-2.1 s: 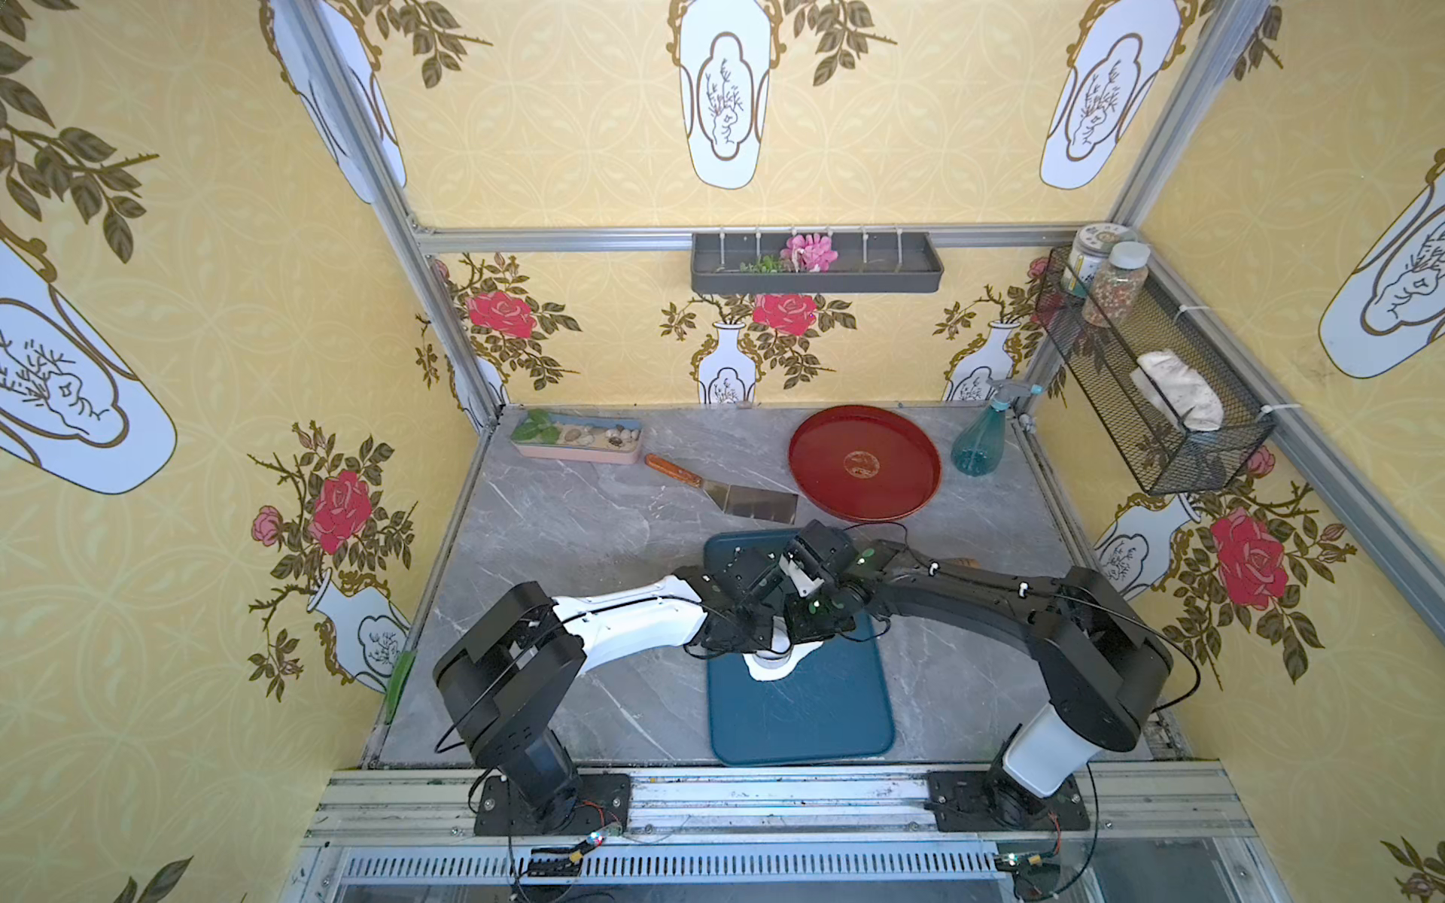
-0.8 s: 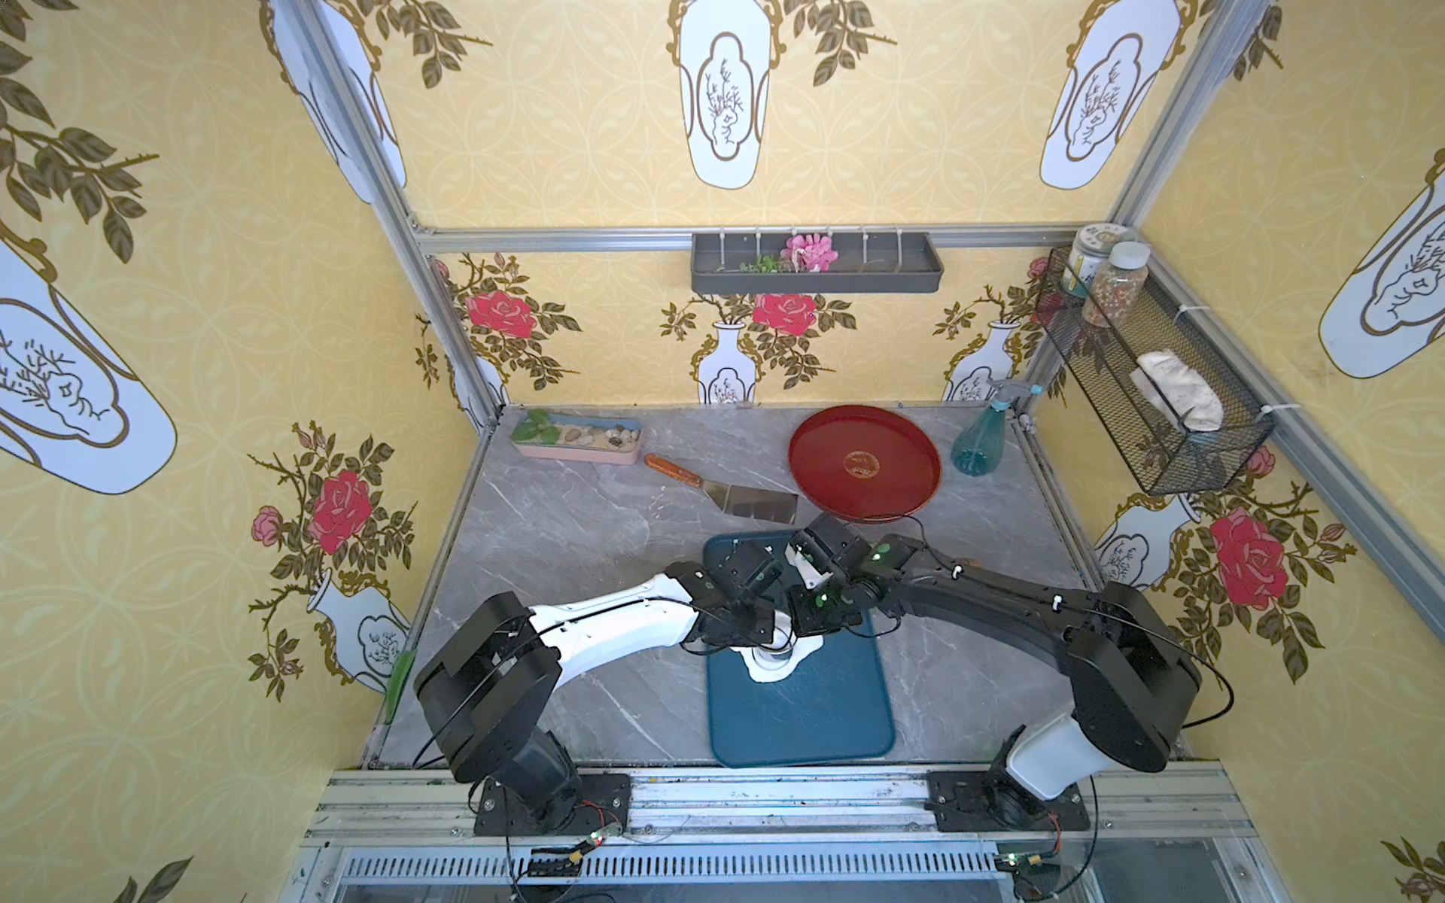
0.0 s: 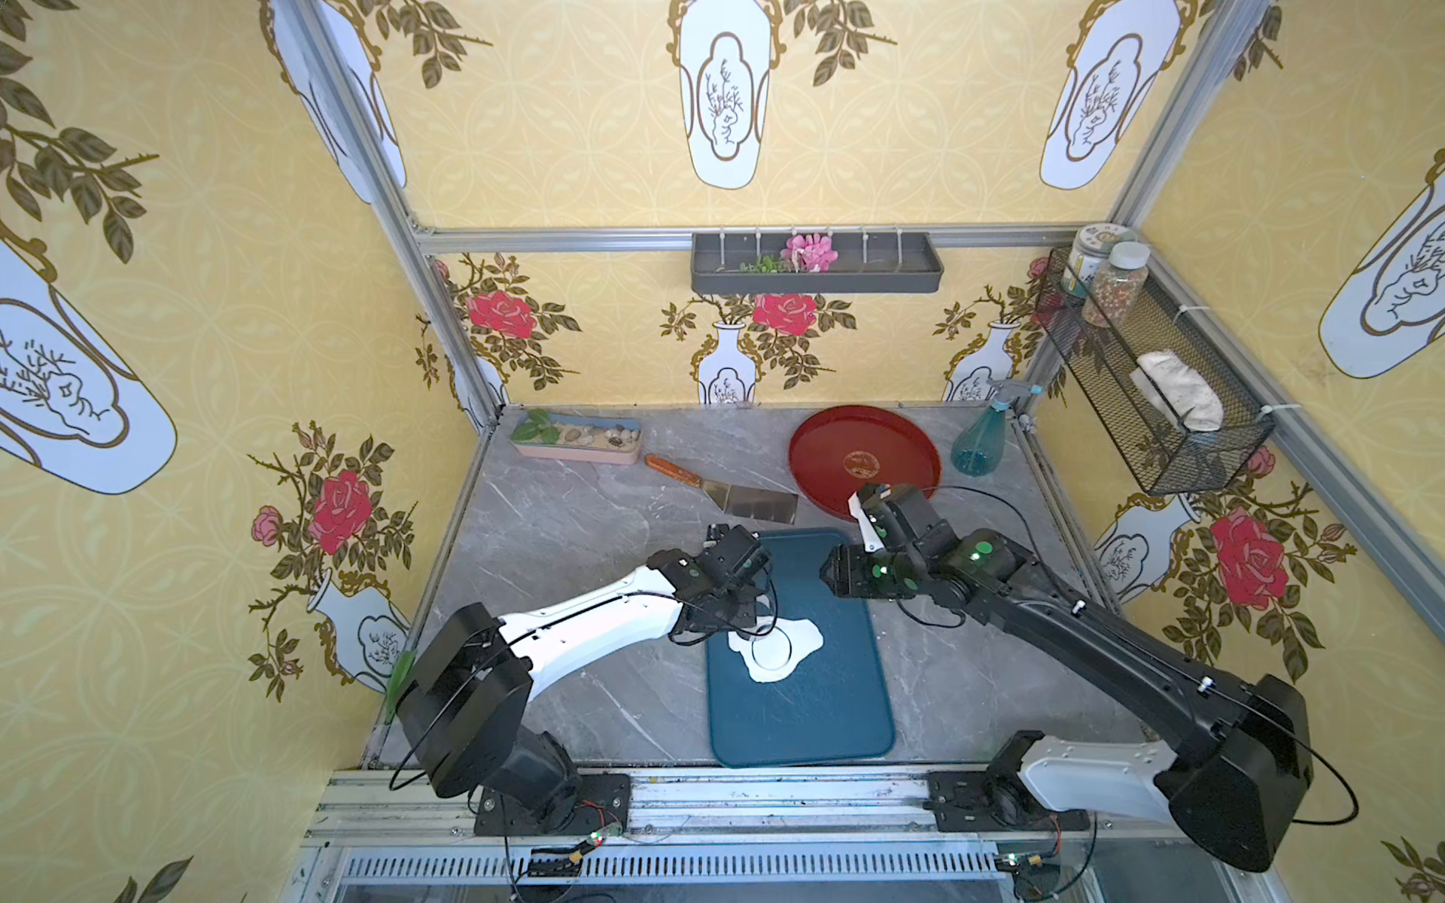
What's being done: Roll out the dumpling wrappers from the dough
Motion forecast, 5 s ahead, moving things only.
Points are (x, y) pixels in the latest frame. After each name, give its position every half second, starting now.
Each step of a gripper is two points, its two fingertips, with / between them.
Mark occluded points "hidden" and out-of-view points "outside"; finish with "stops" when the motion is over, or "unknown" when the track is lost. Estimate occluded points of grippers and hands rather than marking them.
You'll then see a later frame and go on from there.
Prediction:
metal ring cutter: (754, 612) (682, 573) (661, 570) (653, 569) (653, 569) hidden (653, 569) stops
robot's left gripper: (733, 611)/(735, 611) (664, 578)/(666, 577) (630, 573)/(632, 572) (623, 569)/(639, 561) (651, 582)/(693, 564) (700, 613)/(739, 602) (720, 624)/(750, 618) (725, 629)/(753, 624) (734, 628)/(757, 625) (740, 627)/(756, 624) (733, 629)/(744, 627)
robot's right gripper: (820, 574)/(855, 574) (837, 578)/(893, 578) (835, 588)/(890, 588) (818, 603)/(871, 601) (797, 627)/(841, 631) (789, 627)/(832, 632) (806, 611)/(850, 614) stops

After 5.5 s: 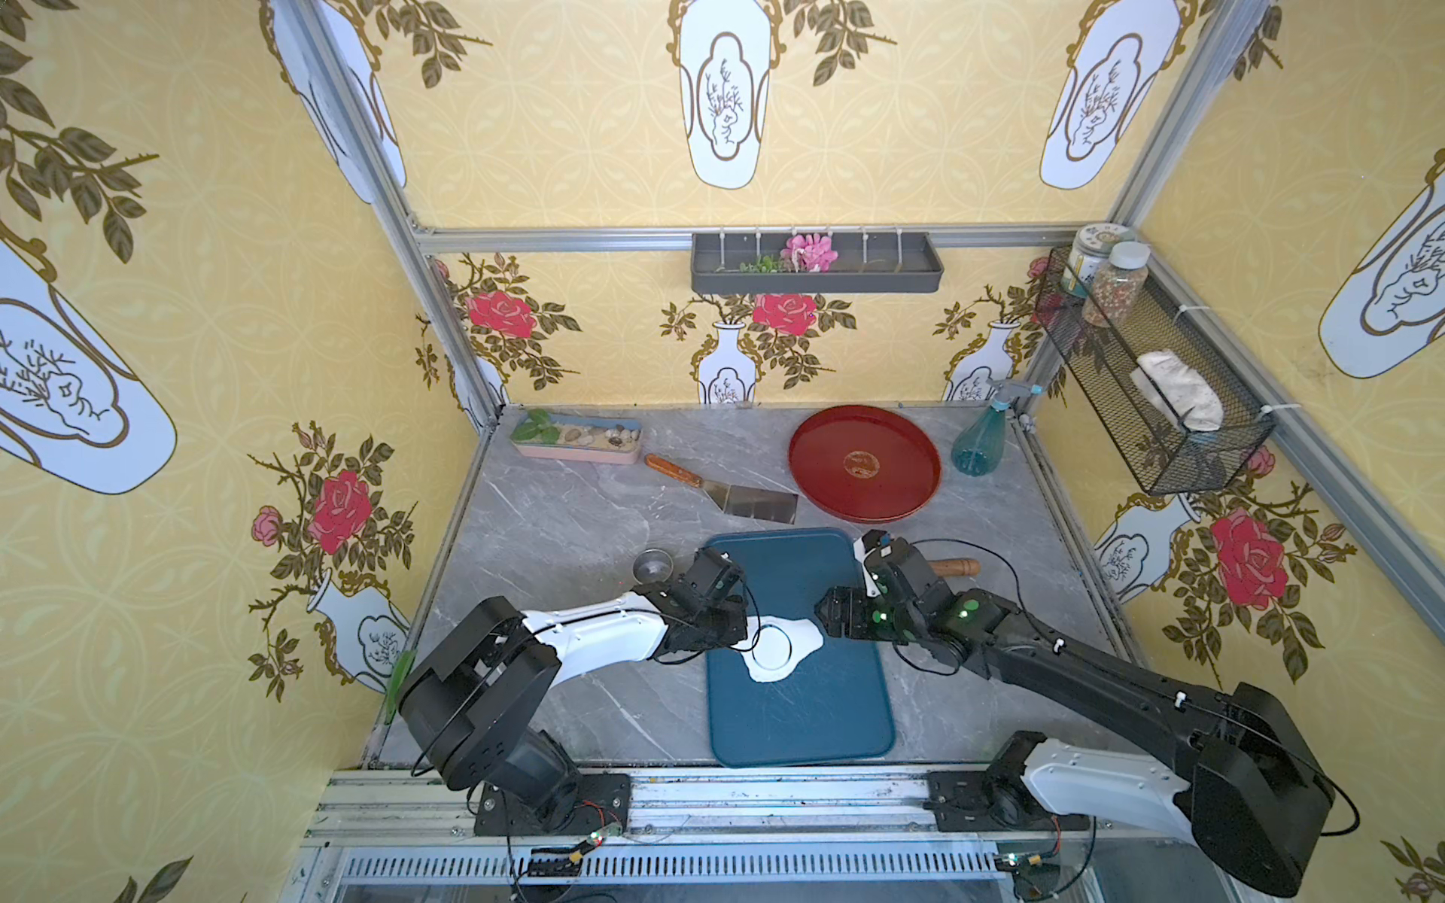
robot's left gripper: (736, 627)/(740, 626) (738, 625)/(741, 625) (733, 627)/(749, 625) (732, 631)/(746, 629) (743, 626)/(753, 624) (749, 625)/(759, 624) (760, 627)/(770, 625) (783, 630)/(793, 628) (810, 631)/(820, 630) (834, 627)/(844, 626) (848, 615)/(859, 614)
robot's right gripper: (816, 609)/(861, 612) (816, 608)/(861, 611) (816, 608)/(861, 611) (816, 608)/(861, 611) (816, 608)/(861, 611) (816, 609)/(862, 612) (816, 608)/(862, 611) (820, 606)/(865, 609) (836, 598)/(882, 603) (865, 590)/(915, 600) (873, 590)/(923, 602)

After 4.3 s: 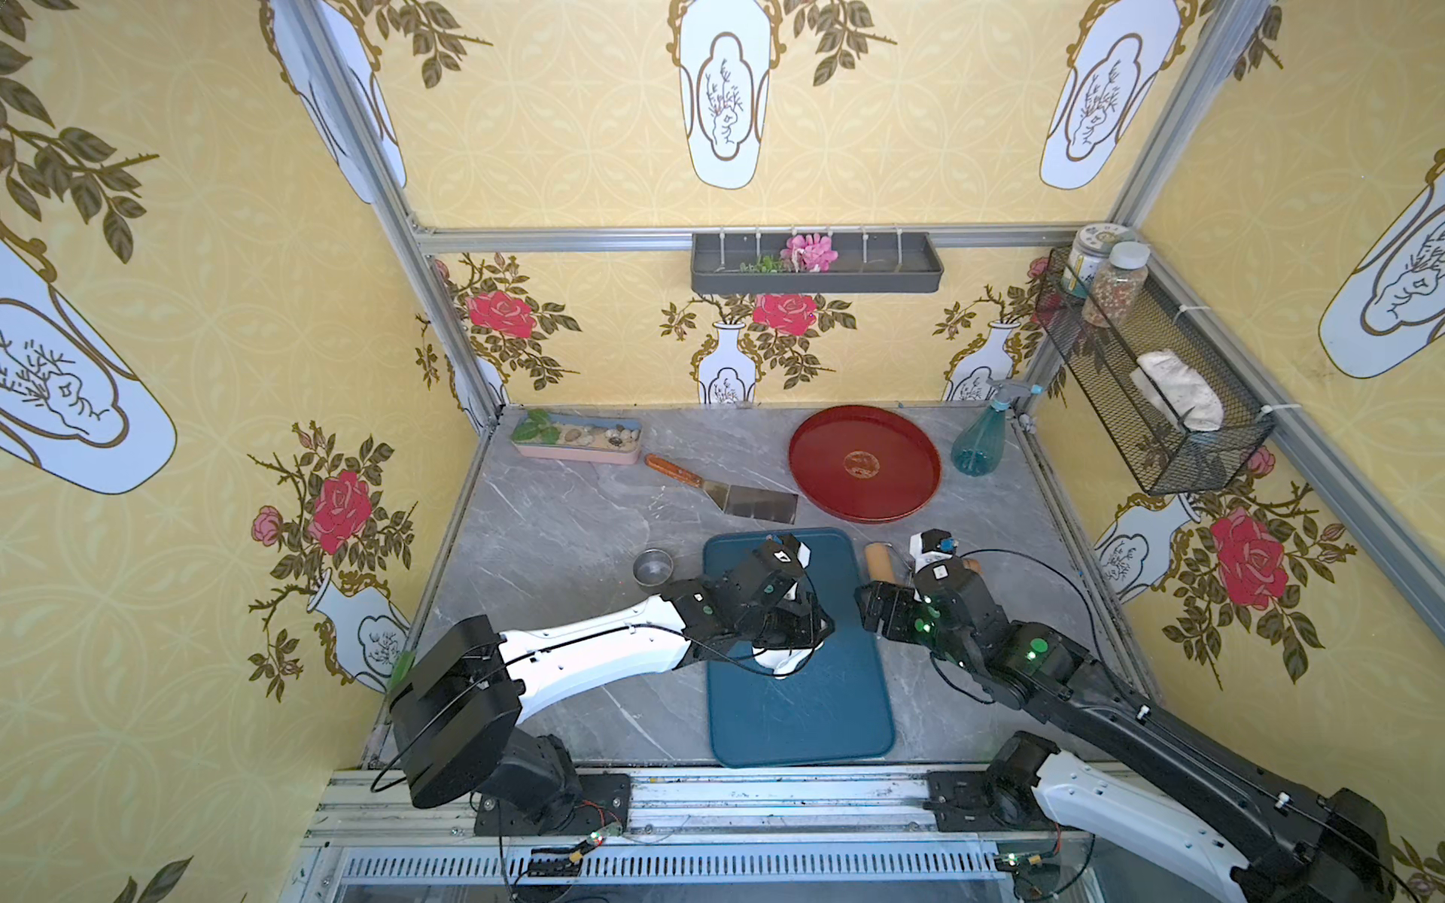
white dough sheet with a hole: (792, 641) (796, 638) (801, 634) (816, 628) (825, 619) (826, 608) (851, 571) (813, 558) (790, 582) stops
robot's left gripper: (825, 627)/(835, 627) (843, 619)/(853, 618) (856, 607)/(867, 607) (869, 586)/(880, 585) (860, 558)/(872, 557) (863, 541)/(875, 541) (866, 511)/(879, 511) (836, 495)/(850, 494) (797, 528)/(815, 527) (760, 540)/(804, 533) (761, 550)/(795, 528)
robot's right gripper: (856, 592)/(905, 600) (870, 588)/(920, 600) (878, 590)/(929, 602) (884, 594)/(935, 606) (885, 595)/(935, 607) (883, 595)/(934, 607) (884, 595)/(935, 607) (883, 592)/(936, 603) (866, 589)/(919, 600) (821, 568)/(867, 582) (790, 558)/(828, 572)

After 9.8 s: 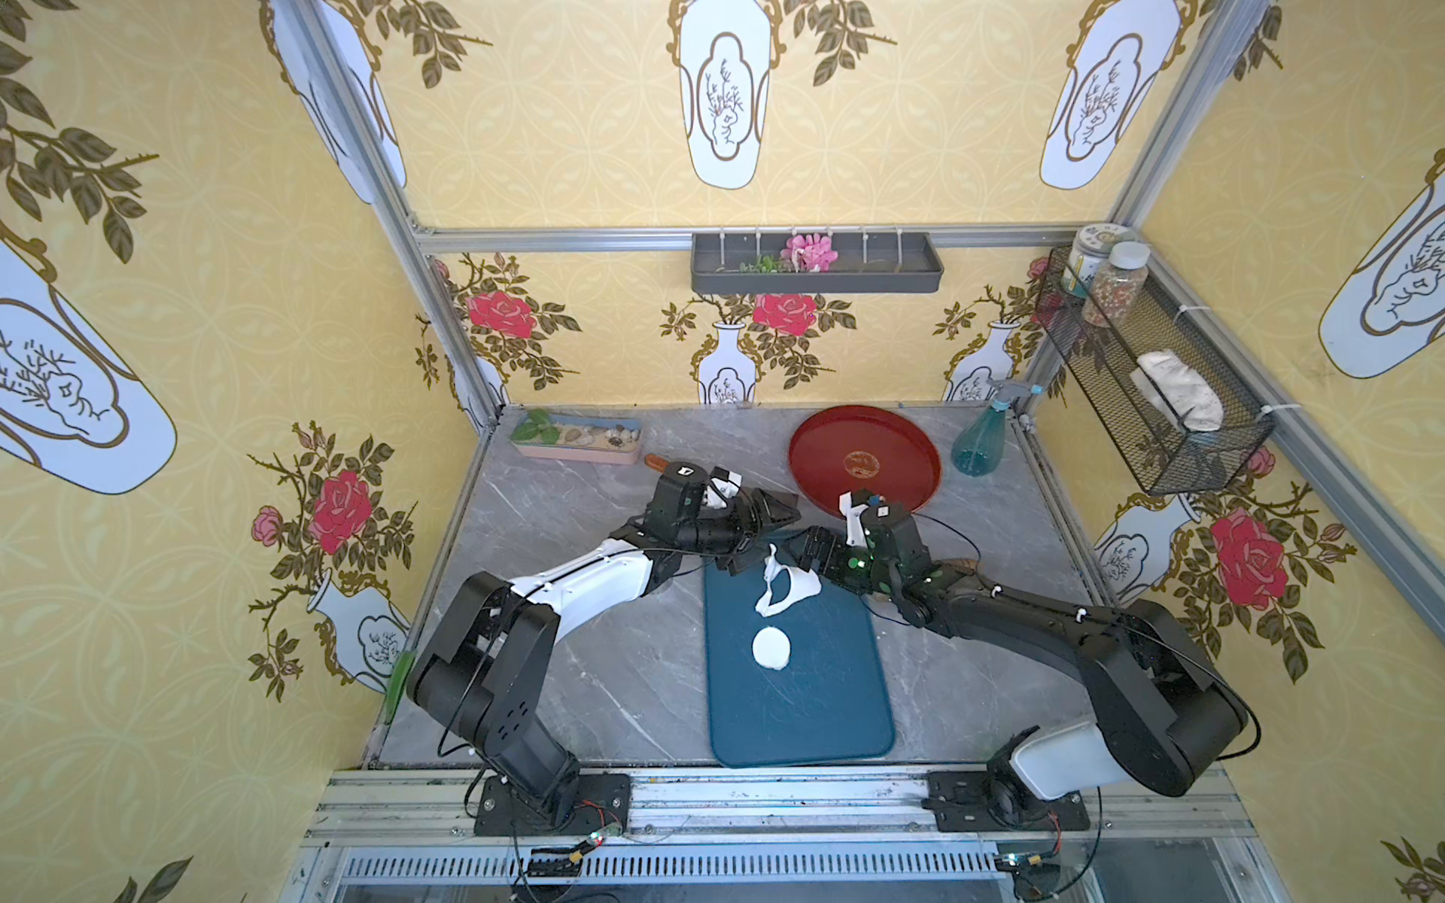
robot's left gripper: (772, 547)/(799, 516) (773, 547)/(799, 515) (773, 547)/(799, 515) (772, 546)/(799, 515) (772, 550)/(798, 518) (742, 547)/(774, 520) (648, 534)/(691, 509) (643, 506)/(670, 480) (660, 488)/(678, 467) (678, 481)/(689, 469) (684, 466)/(687, 463)
robot's right gripper: (783, 543)/(819, 560) (767, 545)/(802, 561) (775, 544)/(811, 561) (787, 544)/(823, 564) (790, 539)/(824, 561) (816, 533)/(852, 553) (843, 556)/(888, 565) stops

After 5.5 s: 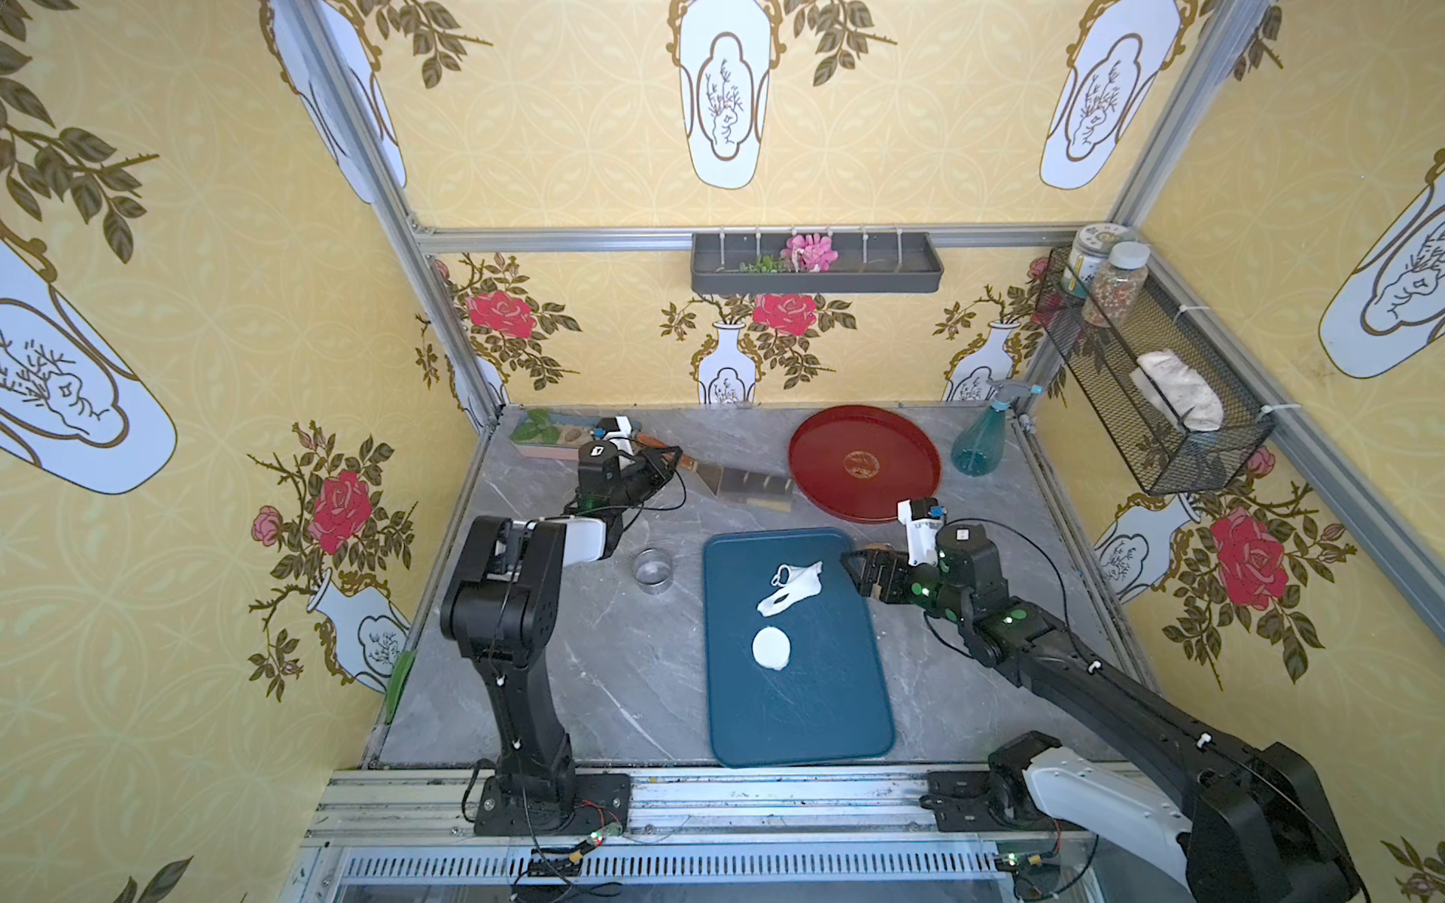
metal spatula with wooden handle: (720, 472) (729, 499) (707, 579) (685, 605) (681, 610) (686, 611) (690, 614) (694, 614) (696, 613) (686, 621) (686, 621)
robot's left gripper: (676, 452)/(679, 449) (674, 467)/(678, 465) (662, 540)/(668, 537) (639, 568)/(646, 566) (636, 575)/(643, 573) (644, 577)/(651, 576) (647, 578)/(654, 577) (650, 579)/(657, 578) (649, 573)/(656, 572) (644, 585)/(651, 583) (643, 586)/(650, 585)
robot's right gripper: (842, 557)/(884, 559) (854, 554)/(899, 560) (866, 554)/(912, 564) stops

